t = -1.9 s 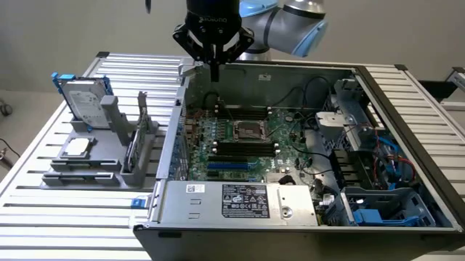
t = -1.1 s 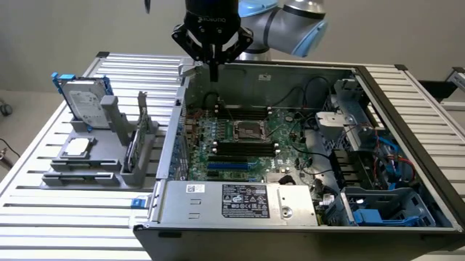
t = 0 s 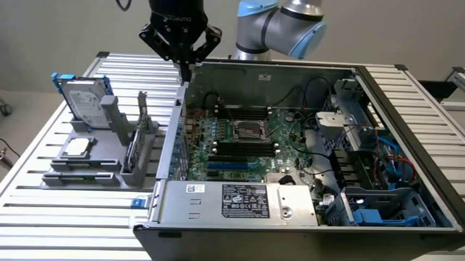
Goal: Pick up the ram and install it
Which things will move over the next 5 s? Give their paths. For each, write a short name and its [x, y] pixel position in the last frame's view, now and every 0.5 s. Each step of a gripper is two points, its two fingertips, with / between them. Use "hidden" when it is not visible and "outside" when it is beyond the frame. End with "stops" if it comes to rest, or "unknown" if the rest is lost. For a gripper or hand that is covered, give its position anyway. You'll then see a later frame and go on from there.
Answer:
gripper: [188, 77]/[188, 77] [176, 77]/[176, 77] [163, 78]/[163, 78] [151, 79]/[150, 79] [138, 81]/[137, 81] [125, 84]/[124, 84] [111, 87]/[111, 87] [99, 92]/[99, 92] [88, 96]/[87, 96] [77, 101]/[76, 101] [66, 106]/[65, 106]

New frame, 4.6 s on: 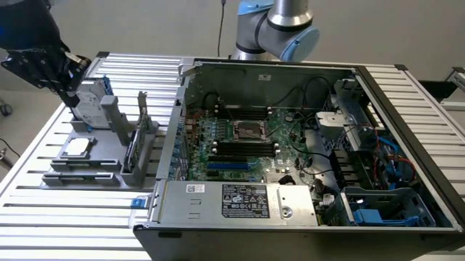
gripper: [75, 102]/[74, 102] [64, 107]/[63, 107] [55, 112]/[55, 112] [53, 115]/[52, 115] [52, 117]/[52, 117] [52, 118]/[52, 118] [52, 118]/[52, 118] [52, 118]/[52, 118] [52, 120]/[52, 120] stops

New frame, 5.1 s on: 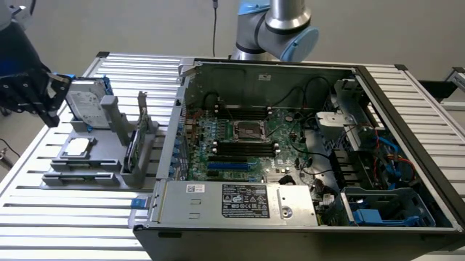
gripper: [54, 123]/[54, 123] [55, 124]/[54, 124] [55, 125]/[55, 126] [56, 127]/[56, 127] [57, 128]/[56, 128] [57, 130]/[57, 130] [58, 132]/[58, 132] [59, 133]/[59, 134] [60, 135]/[60, 135] [61, 137]/[61, 137] [62, 139]/[61, 139]

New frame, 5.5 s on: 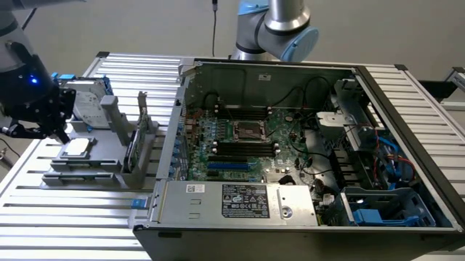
gripper: [63, 140]/[62, 141] [63, 142]/[63, 143] [64, 144]/[64, 144] [65, 146]/[65, 146] [66, 147]/[66, 147] [65, 148]/[65, 148] [63, 153]/[63, 153] [64, 157]/[64, 157] [67, 158]/[64, 163] [71, 158]/[66, 169] [73, 160]/[66, 174]

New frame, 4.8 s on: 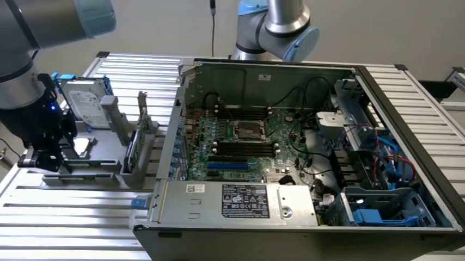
gripper: [72, 159]/[66, 173] [74, 162]/[67, 176] [76, 165]/[69, 178] [78, 167]/[71, 181] [79, 170]/[73, 183] [81, 172]/[75, 186] [81, 172]/[75, 186] [81, 172]/[75, 186] [81, 172]/[75, 186] [79, 175]/[76, 183] [79, 177]/[77, 181]

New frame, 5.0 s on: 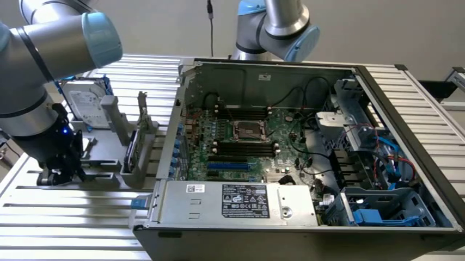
green RAM stick: [78, 178] [78, 178] [78, 178] [78, 176] [76, 174] [74, 170] [72, 164] [70, 157] [70, 150] [75, 141] [80, 135]
gripper: [79, 177]/[77, 181] [79, 178]/[78, 180] [80, 178]/[79, 180] [80, 177]/[79, 179] [78, 175]/[77, 177] [75, 170]/[74, 172] [71, 164]/[70, 165] [68, 157]/[67, 158] [69, 149]/[68, 151] [74, 141]/[73, 143] [80, 133]/[79, 135]

